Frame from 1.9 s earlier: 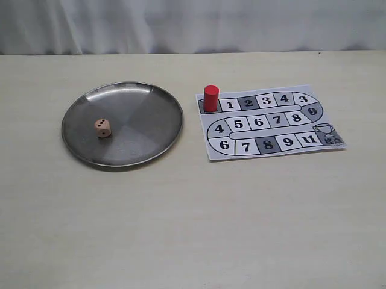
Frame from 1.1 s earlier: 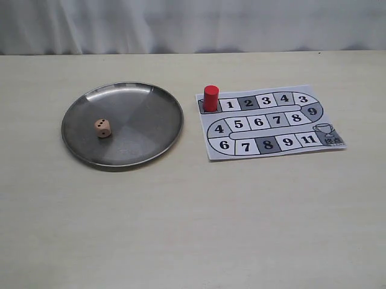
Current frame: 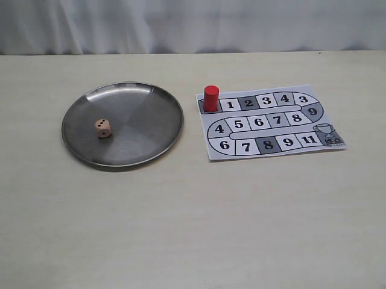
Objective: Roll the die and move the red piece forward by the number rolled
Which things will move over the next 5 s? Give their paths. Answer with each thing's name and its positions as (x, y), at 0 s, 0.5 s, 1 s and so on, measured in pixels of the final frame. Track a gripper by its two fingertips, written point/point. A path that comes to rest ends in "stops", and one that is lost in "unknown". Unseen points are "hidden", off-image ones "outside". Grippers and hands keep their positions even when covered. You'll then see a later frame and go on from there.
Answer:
wooden die: (103, 128) (103, 128) (103, 128) hidden hidden hidden (255, 52) (258, 89) (252, 116) (243, 118) (243, 118)
robot's right gripper: outside outside (249, 144)/(258, 143) (110, 135)/(144, 118) (87, 133)/(117, 119) (103, 135)/(117, 124) (197, 26)/(215, 19) (260, 108)/(276, 105) (245, 102)/(286, 94) (275, 85)/(278, 85) (267, 118)/(270, 117)

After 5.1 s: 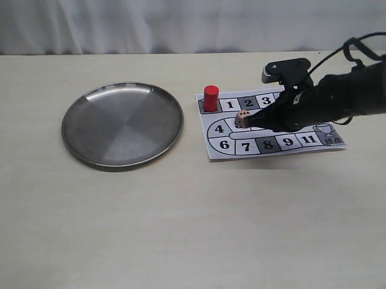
red cylindrical game piece: (210, 99) (210, 99) (210, 99) (210, 99) (210, 99) (211, 99) (211, 99) (212, 99) (223, 80) (233, 69) (232, 82)
robot's right gripper: (268, 121)/(270, 121) (249, 132)/(251, 132) (247, 132)/(250, 131) (247, 132)/(250, 131) (247, 132)/(250, 131) (251, 57)/(255, 56) (200, 84)/(231, 76) (204, 94)/(219, 90) (218, 39)/(236, 35) (223, 91)/(239, 87) (223, 94)/(238, 91)

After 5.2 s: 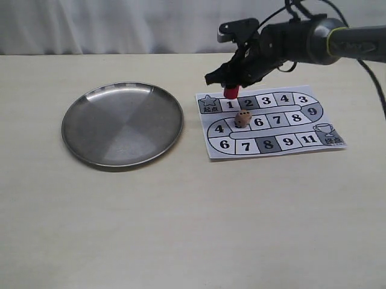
red cylindrical game piece: (232, 87) (254, 40) (250, 94) (252, 94) (259, 70) (263, 66) (265, 80) (267, 93) stops
robot's right gripper: (223, 82)/(239, 78) (245, 32)/(263, 29) (243, 92)/(258, 89) (243, 91)/(258, 89) (254, 30)/(272, 26) (249, 91)/(265, 87) (259, 90)/(274, 88) (265, 60)/(295, 55) outside (385, 170)/outside outside

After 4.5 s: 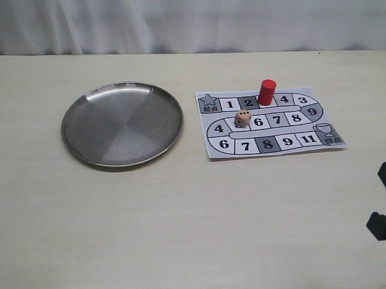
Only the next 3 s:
robot's right gripper: (385, 170)/outside outside outside outside stops

